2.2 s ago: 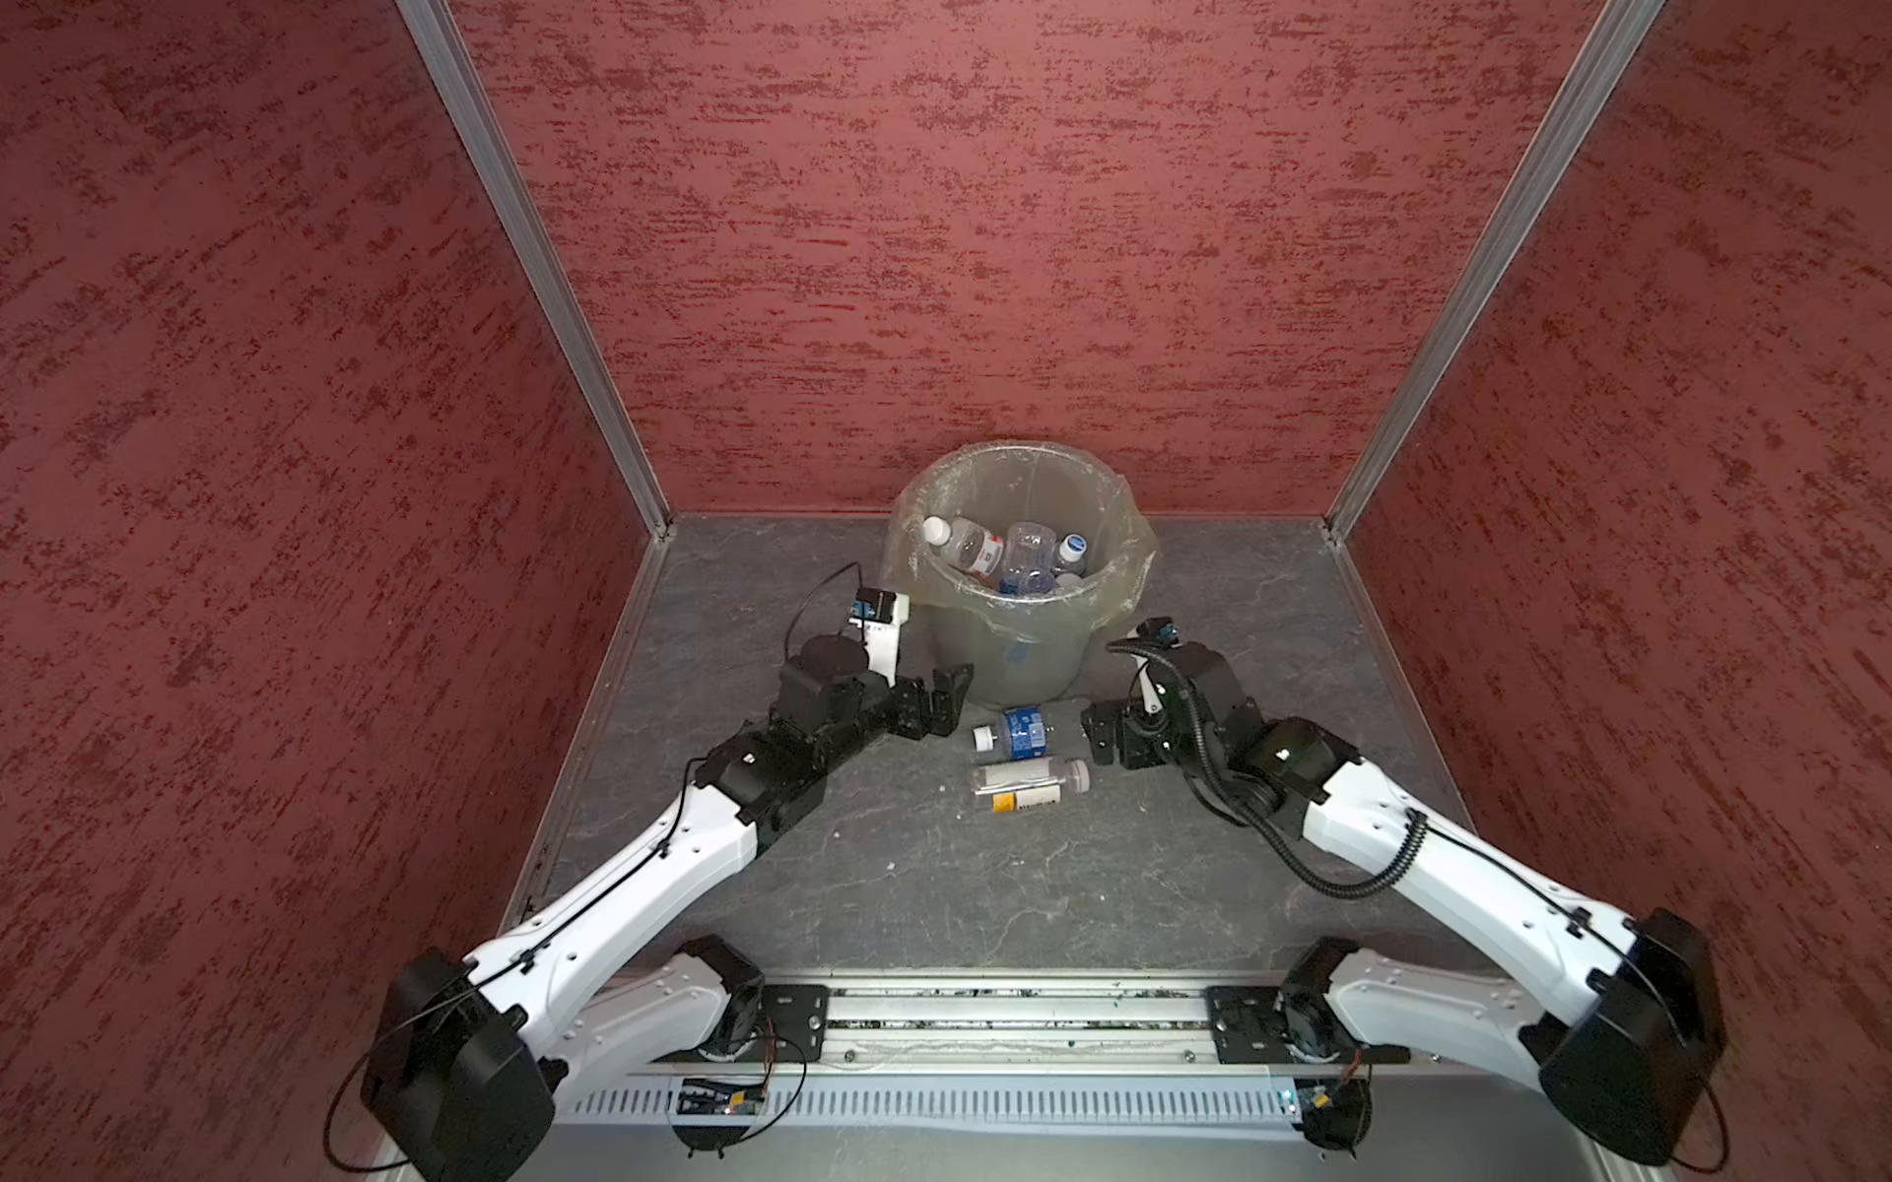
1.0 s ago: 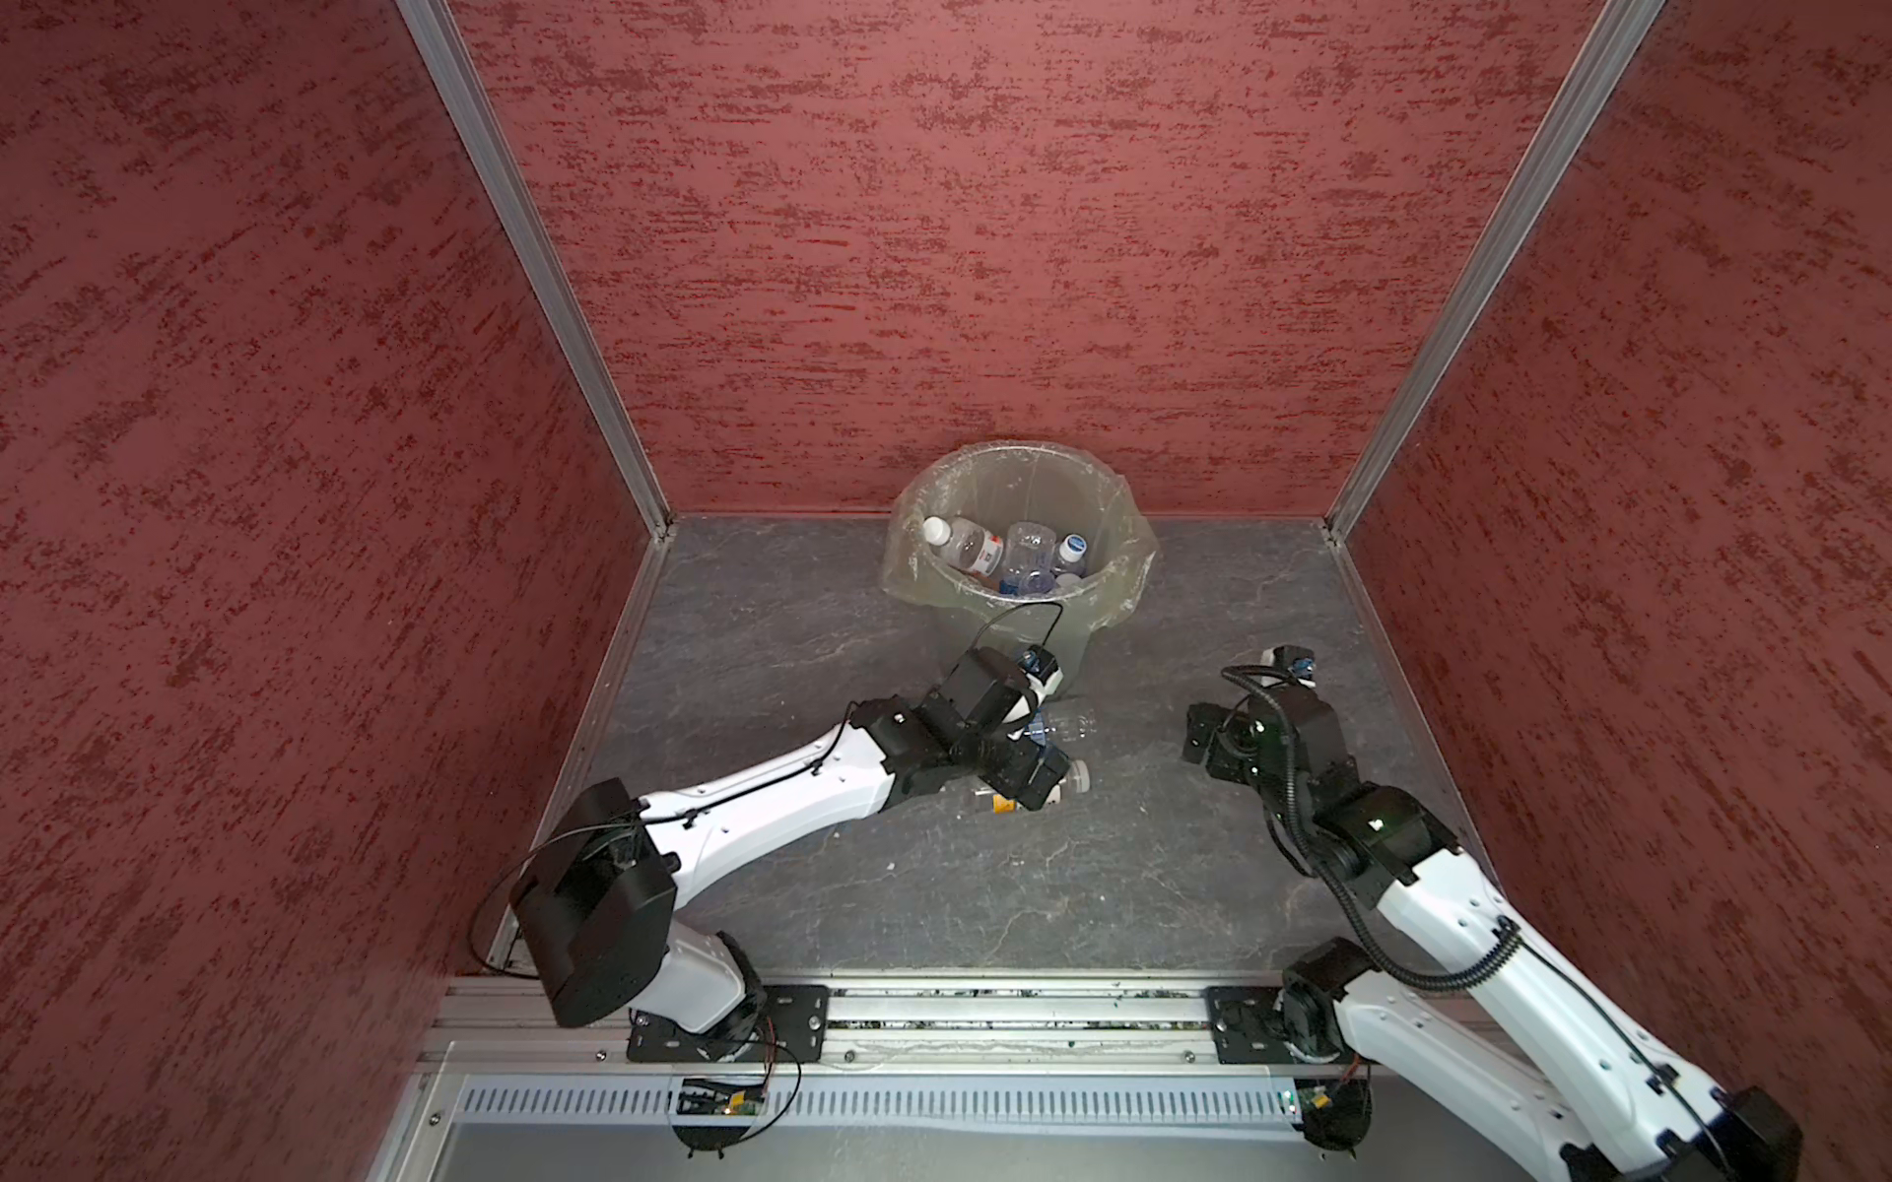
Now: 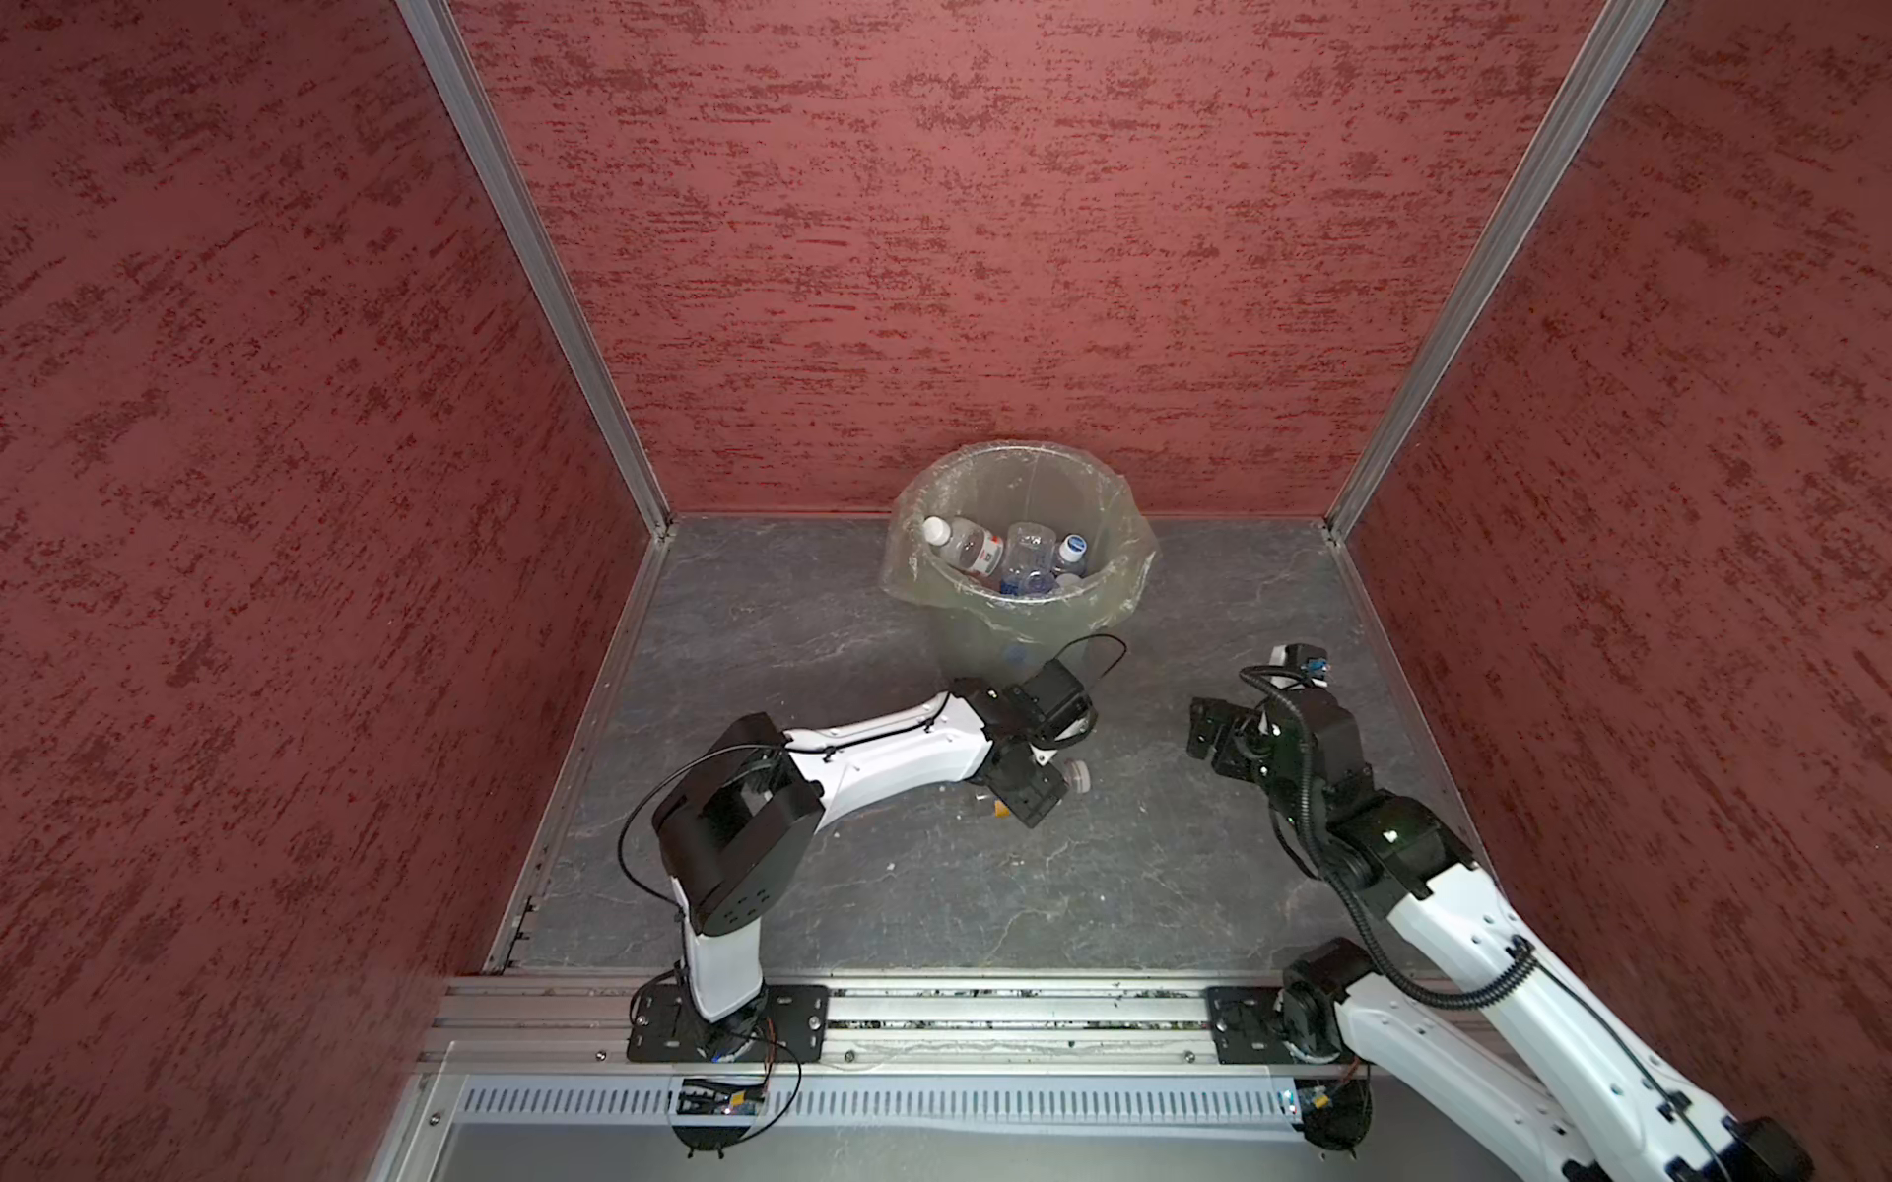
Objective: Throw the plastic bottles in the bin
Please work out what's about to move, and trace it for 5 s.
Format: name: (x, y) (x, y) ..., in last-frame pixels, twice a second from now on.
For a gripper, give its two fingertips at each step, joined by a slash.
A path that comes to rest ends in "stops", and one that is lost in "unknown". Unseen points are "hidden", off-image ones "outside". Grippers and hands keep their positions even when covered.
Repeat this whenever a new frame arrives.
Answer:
clear bottle with yellow label: (1029, 783) (1034, 796) (1038, 808) (1041, 813) (1040, 811) (1035, 790) (1029, 754) (973, 723) (917, 692) (896, 652) (1018, 571)
robot's left gripper: (1002, 766)/(1042, 806) (1013, 786)/(1045, 824) (1016, 791)/(1046, 830) (1006, 803)/(1038, 844) (1010, 809)/(1037, 842) (1010, 778)/(1040, 811) (996, 755)/(1029, 788) (975, 725)/(1015, 757) (917, 682)/(964, 709) (873, 668)/(924, 691) (959, 461)/(1024, 475)

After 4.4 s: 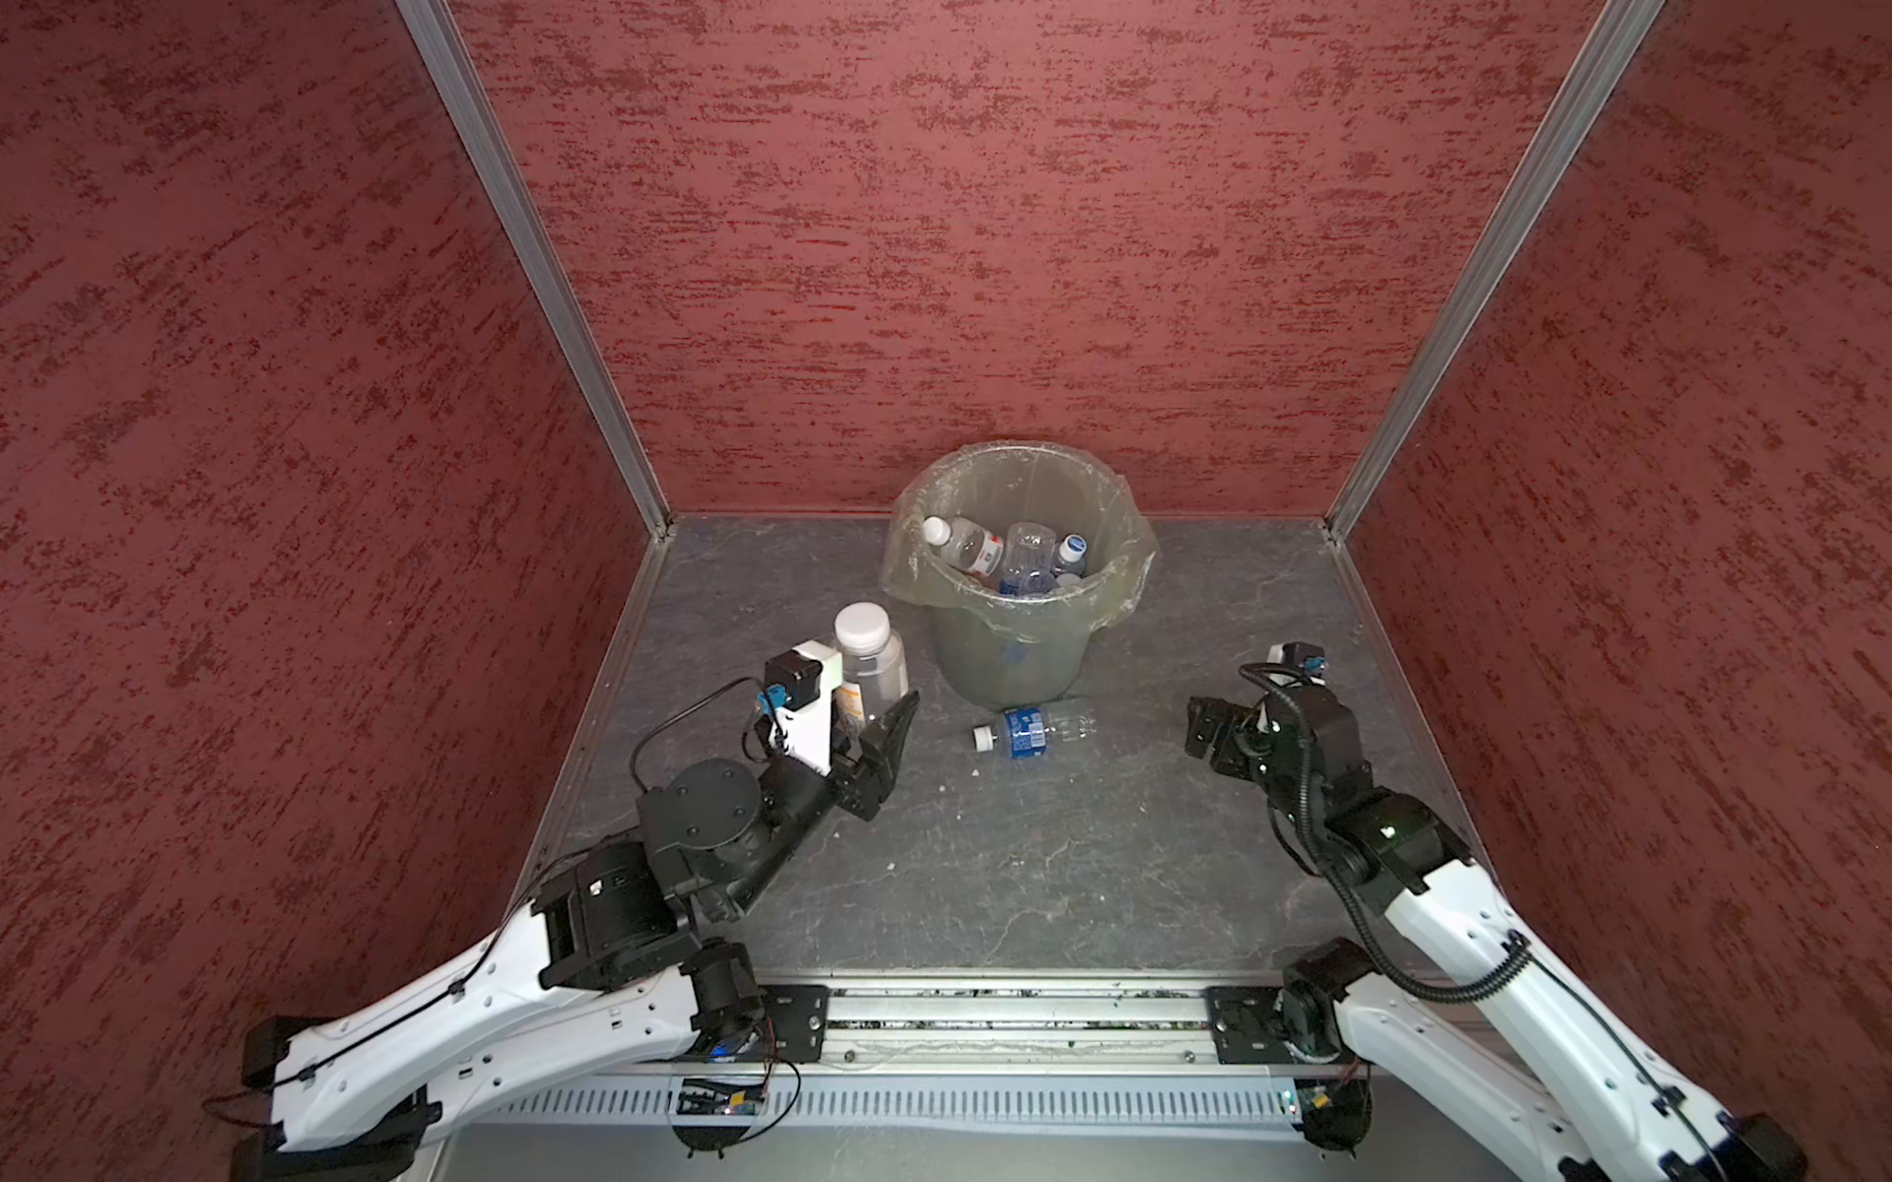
clear bottle with yellow label: (872, 668) (994, 587) (1080, 537) (1041, 588) stops
clear bottle with blue label: (1035, 730) (1035, 730) (1035, 730) (1035, 730) (1035, 730) (1035, 730) (1035, 730) (1035, 730) (1039, 742) (1045, 758) (1051, 775)
robot's left gripper: (869, 673)/(919, 696) (939, 514)/(989, 527) (959, 486)/(1034, 500) (944, 479)/(1024, 500) (917, 546)/(997, 569) (902, 622)/(978, 645) (954, 674)/(1024, 712) (1006, 694)/(1063, 747) (1025, 705)/(1077, 760) (1025, 713)/(1074, 767) (1033, 731)/(1081, 788)
robot's right gripper: (1192, 702)/(1268, 720) (1192, 702)/(1267, 720) (1195, 700)/(1271, 718) (1180, 704)/(1254, 719) (1158, 705)/(1230, 713) (1126, 706)/(1198, 705) (1124, 701)/(1195, 703) (1147, 697)/(1221, 704) (1158, 701)/(1232, 709) stops

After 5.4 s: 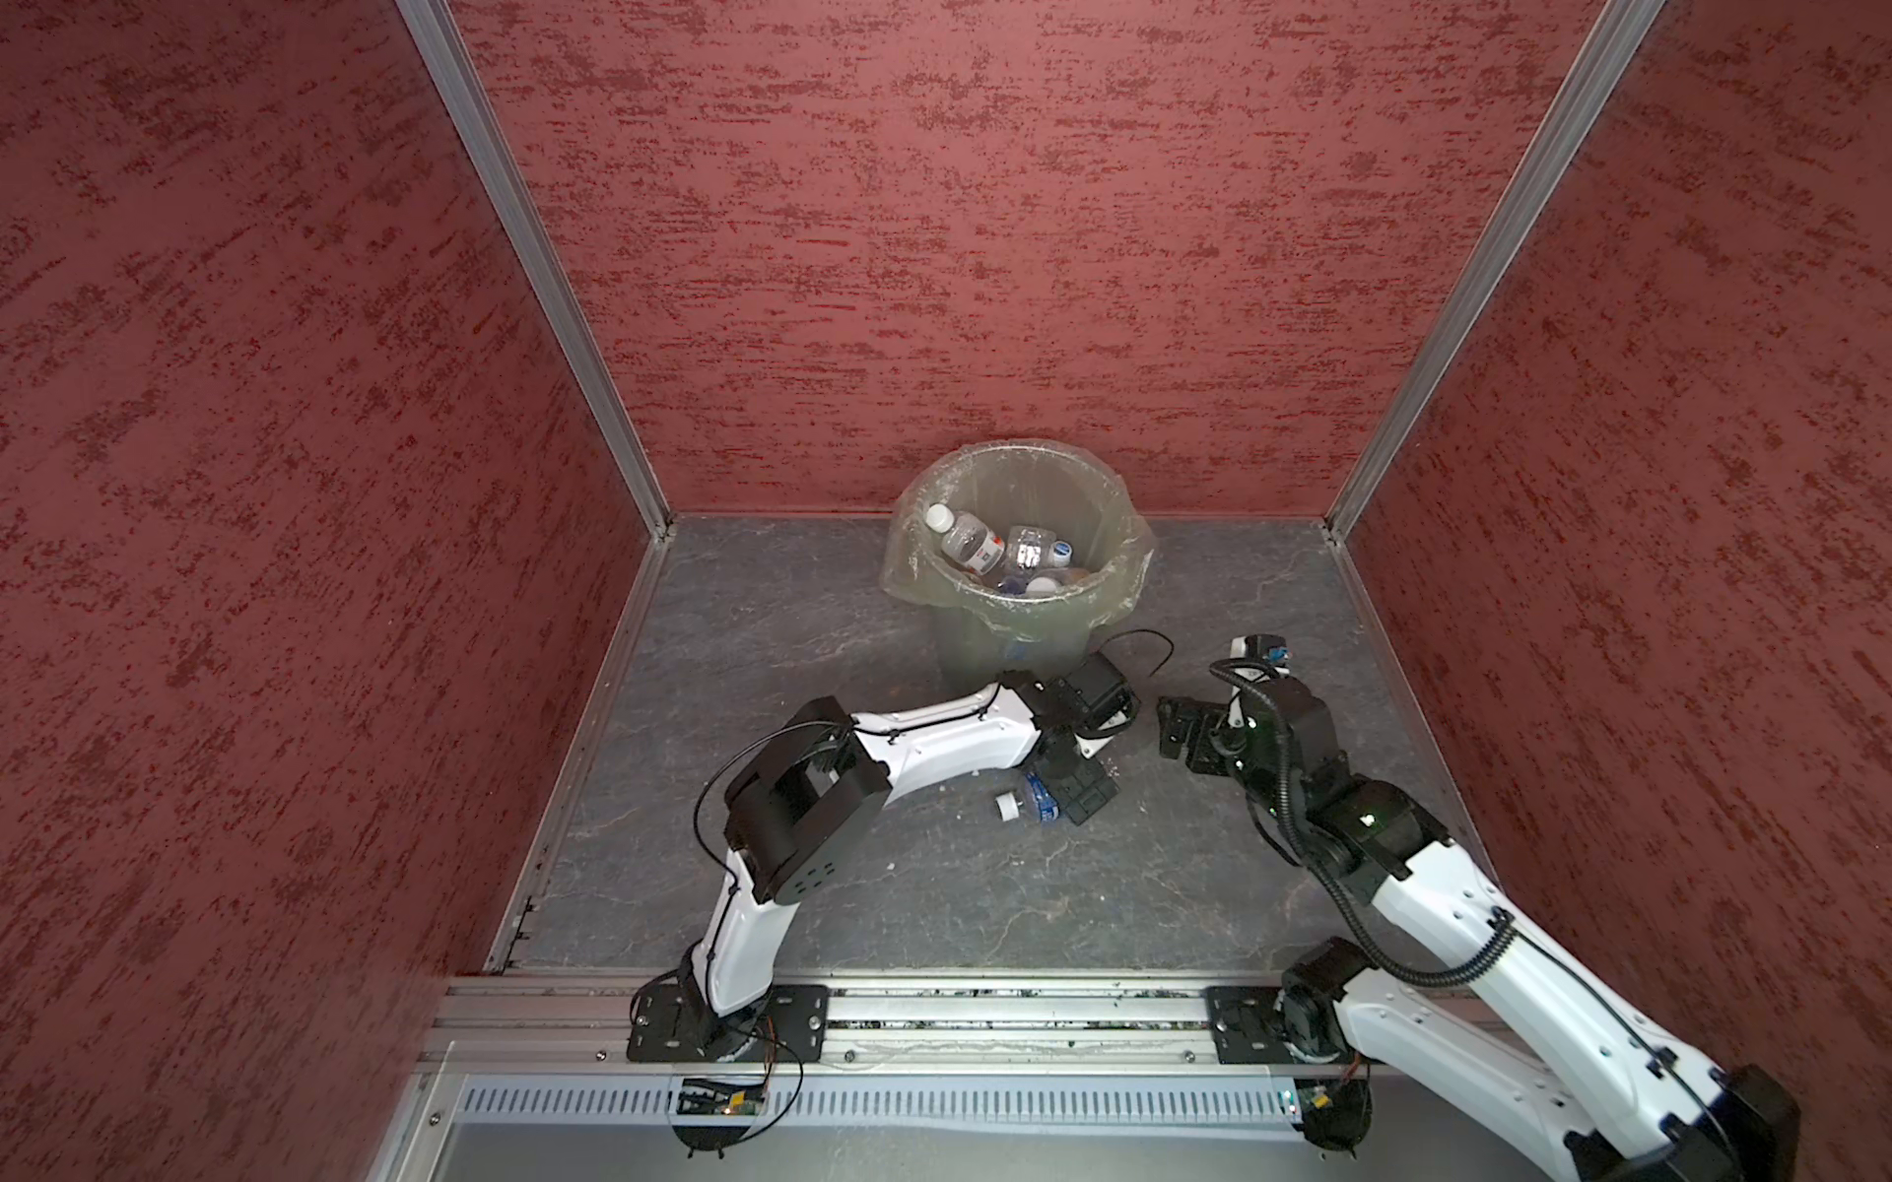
clear bottle with blue label: (1055, 789) (1057, 791) (1058, 791) (1056, 788) (1049, 782) (1044, 777) hidden (937, 686) (839, 684) (926, 481) (1028, 528)
robot's left gripper: (1047, 747)/(1092, 804) (1042, 767)/(1085, 824) (1042, 776)/(1077, 825) (1049, 780)/(1069, 808) (1037, 774)/(1058, 803) (1036, 754)/(1059, 785) (1021, 716)/(1051, 748) (929, 678)/(969, 702) (837, 691)/(879, 706) (915, 513)/(957, 521) (969, 473)/(1040, 482)

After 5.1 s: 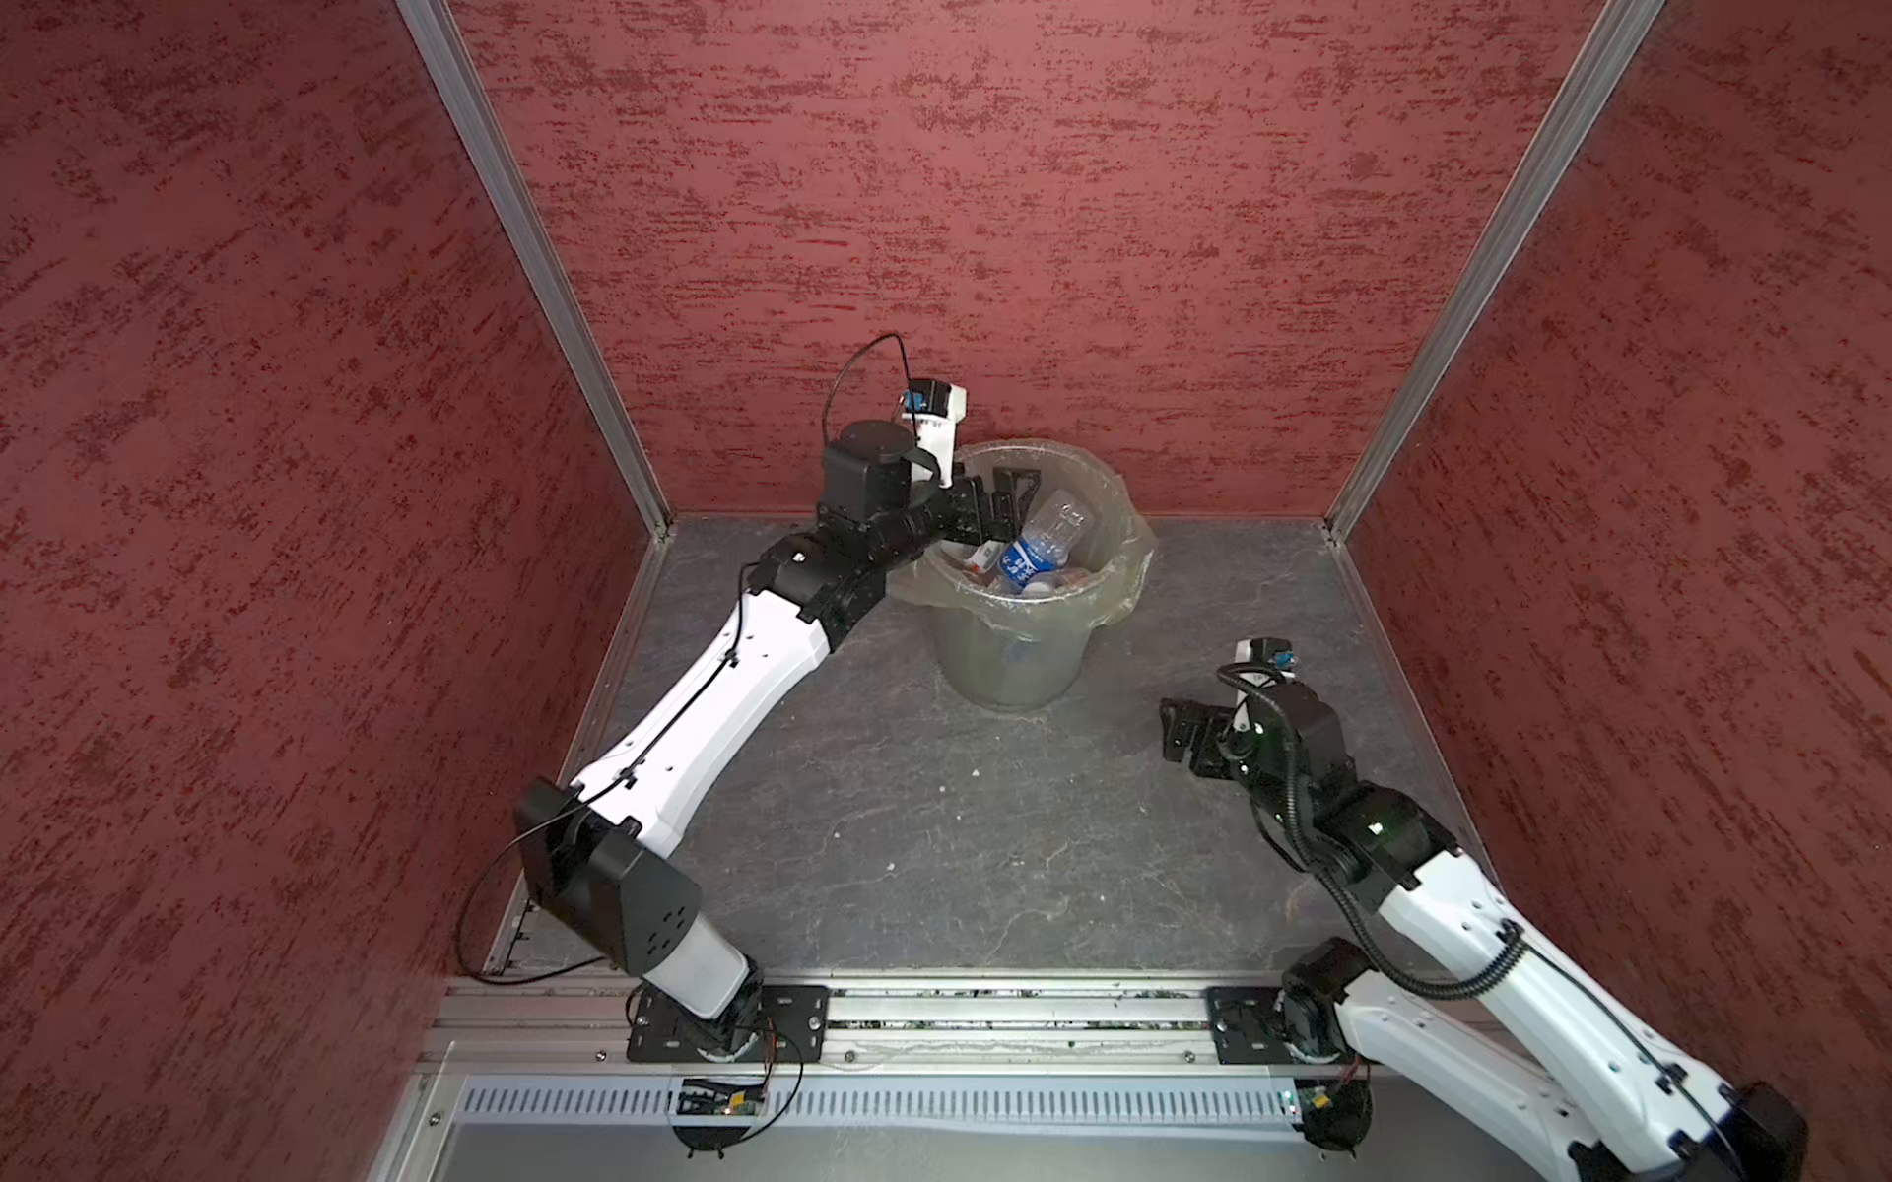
robot's left gripper: (966, 468)/(1038, 478) (908, 491)/(983, 504) (838, 541)/(909, 541) (806, 578)/(876, 569) (771, 612)/(839, 592) (726, 632)/(797, 604) (711, 647)/(786, 632) (746, 651)/(816, 651) stops
robot's right gripper: (1164, 704)/(1239, 712) (1152, 694)/(1227, 702) (1168, 664)/(1244, 675) (1203, 643)/(1281, 660) (1225, 618)/(1302, 641) (1260, 626)/(1334, 657) (1269, 639)/(1343, 672) (1275, 643)/(1352, 673) (1265, 651)/(1343, 673) (1242, 650)/(1319, 663) (1229, 657)/(1303, 666)

